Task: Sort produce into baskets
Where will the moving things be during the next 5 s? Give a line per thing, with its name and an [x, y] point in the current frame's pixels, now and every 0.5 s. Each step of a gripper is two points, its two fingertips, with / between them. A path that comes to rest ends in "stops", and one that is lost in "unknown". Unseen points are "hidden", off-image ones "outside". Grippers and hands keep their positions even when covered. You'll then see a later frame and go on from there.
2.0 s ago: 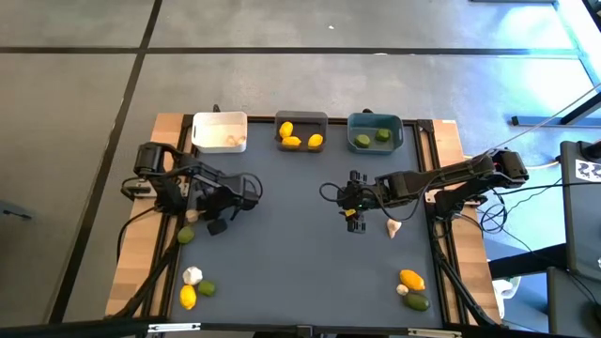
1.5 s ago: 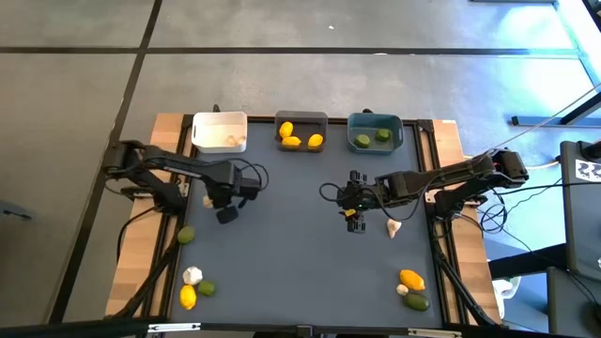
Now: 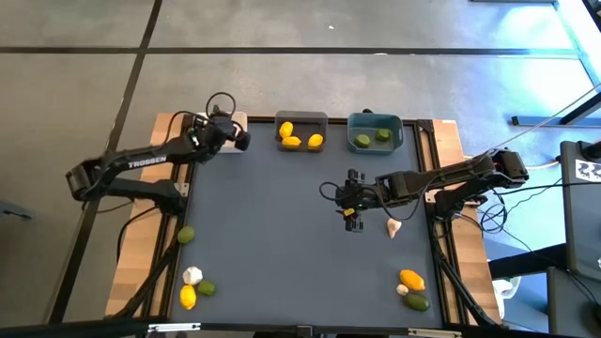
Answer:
robot's left gripper: [229, 121]/[233, 122] [219, 127]/[223, 128] [218, 128]/[223, 130] [224, 126]/[233, 129] [249, 132]/[257, 140] [257, 175]/[261, 185] [249, 207]/[251, 217] [210, 229]/[216, 238] [204, 233]/[210, 241] [199, 227]/[206, 237] [185, 228]/[195, 238]

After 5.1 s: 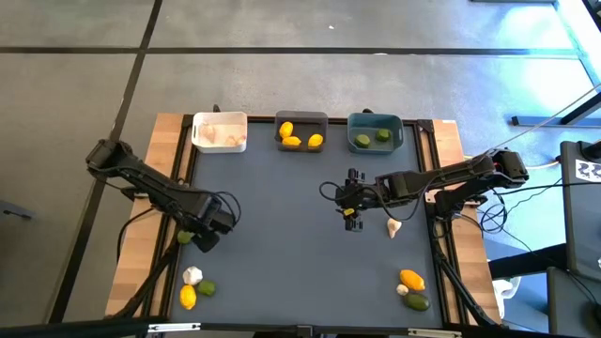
green lime: [186, 235] [186, 235] [188, 235] [189, 235] hidden hidden hidden [304, 198] [304, 198] [325, 181] hidden
robot's left gripper: [183, 229]/[192, 239] [183, 230]/[190, 241] [186, 232]/[190, 240] [194, 230]/[197, 236] [229, 219]/[232, 225] [271, 206]/[273, 213] [296, 195]/[297, 203] [298, 195]/[299, 203] [298, 196]/[299, 204] [290, 196]/[292, 210] [289, 200]/[292, 213]
robot's right gripper: [337, 210]/[338, 194] [337, 210]/[339, 194] [339, 211]/[340, 195] [339, 212]/[340, 196] [342, 210]/[343, 194] [337, 209]/[338, 192] [319, 212]/[320, 195] [304, 210]/[306, 193] [304, 207]/[305, 197] [325, 189]/[327, 178] [359, 154]/[365, 145]

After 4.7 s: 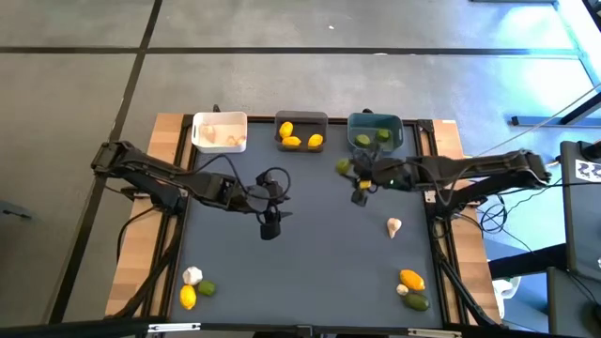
green lime: [343, 166] hidden hidden hidden hidden hidden [372, 136] stops
robot's right gripper: [342, 173]/[346, 163] [367, 143]/[373, 135] [375, 134]/[382, 128] [373, 138]/[379, 133] [372, 142]/[379, 136] [371, 141]/[381, 131] [379, 150]/[390, 140] [384, 175]/[394, 164] [388, 212]/[400, 202] [394, 240]/[407, 232] [389, 238]/[402, 231]

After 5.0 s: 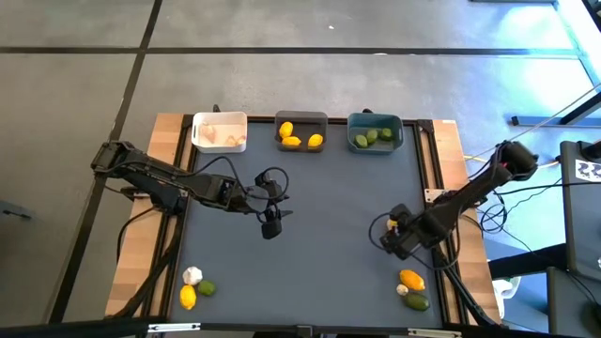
beige garlic bulb: [393, 227] hidden hidden [377, 219] [353, 208] [338, 203] [325, 198] [322, 196] [321, 194] [308, 195] [283, 184]
robot's left gripper: [289, 199]/[292, 212] [289, 199]/[292, 212] [289, 198]/[292, 212] [294, 197]/[295, 211] [303, 190]/[306, 206] [318, 188]/[321, 206] [323, 188]/[324, 207] [324, 192]/[325, 203] [322, 190]/[323, 201] [309, 192]/[311, 202] [282, 181]/[286, 190]
robot's right gripper: [389, 238]/[402, 231] [391, 235]/[399, 230] [394, 230]/[394, 230] [384, 225]/[384, 225] [360, 213]/[360, 212] [340, 205]/[340, 205] [329, 203]/[329, 202] [326, 200]/[326, 199] [336, 212]/[338, 201] [362, 215]/[366, 205] [369, 222]/[374, 213]

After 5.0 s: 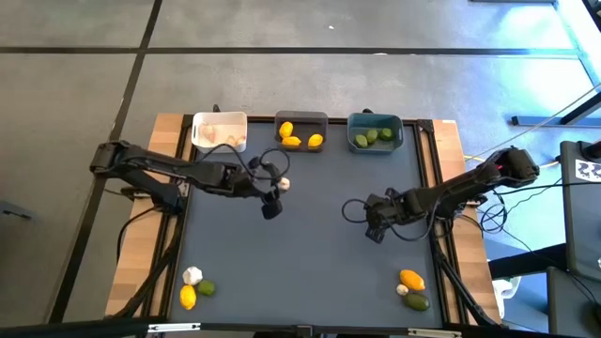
beige garlic bulb: [283, 184] hidden hidden hidden hidden hidden hidden hidden [221, 138] stops
robot's left gripper: [282, 181]/[286, 190] [254, 159]/[260, 167] [234, 135]/[242, 140] [229, 128]/[236, 133] [222, 128]/[232, 133] [229, 131]/[240, 138] [246, 163]/[252, 174] [252, 188]/[256, 200] [244, 226]/[245, 239] [231, 245]/[231, 259] [208, 256]/[209, 270]
robot's right gripper: [369, 222]/[374, 213] [371, 220]/[376, 212] [369, 220]/[374, 212] [368, 218]/[373, 210] [367, 217]/[372, 209] [365, 217]/[370, 209] [362, 215]/[367, 207] [362, 214]/[366, 206] stops

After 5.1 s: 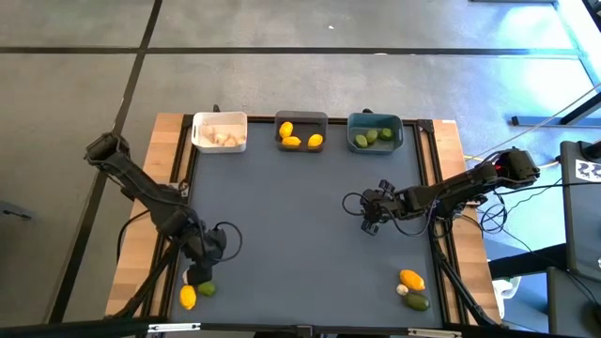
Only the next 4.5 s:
white garlic bulb: [193, 275] hidden hidden hidden [196, 273] [207, 261] [222, 231] [232, 203] [230, 167] [231, 134]
robot's left gripper: [204, 257]/[205, 271] [191, 264]/[191, 278] [190, 265]/[190, 279] [189, 269]/[189, 276] [192, 270]/[191, 272] [202, 261]/[202, 261] [215, 231]/[215, 232] [224, 203]/[225, 204] [224, 170]/[224, 170] [229, 135]/[229, 136]

